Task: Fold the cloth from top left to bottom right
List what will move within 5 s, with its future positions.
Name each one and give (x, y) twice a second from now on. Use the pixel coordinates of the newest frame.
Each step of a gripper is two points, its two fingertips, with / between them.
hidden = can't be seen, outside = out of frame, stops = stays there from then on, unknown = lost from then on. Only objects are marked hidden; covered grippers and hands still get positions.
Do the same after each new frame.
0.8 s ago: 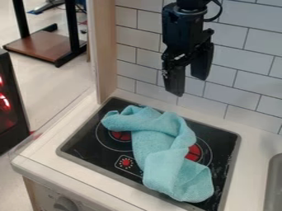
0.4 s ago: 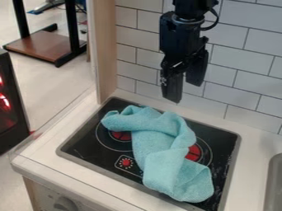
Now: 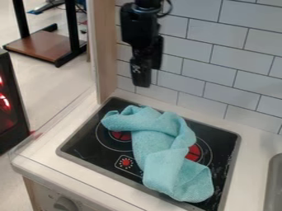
light blue cloth: (161, 150) (161, 150) (161, 150) (161, 150) (161, 149) (161, 148) (162, 144) (164, 138) (169, 142) (176, 149) (180, 155)
black robot gripper: (143, 86)/(155, 69) (120, 82)/(124, 65) (114, 97)/(117, 80) (115, 111)/(117, 94) (116, 113)/(118, 100) (117, 111)/(119, 105) (120, 103)/(121, 100) (127, 87)/(127, 85) (136, 103)/(137, 100) (147, 127)/(148, 124) (152, 148)/(153, 146)

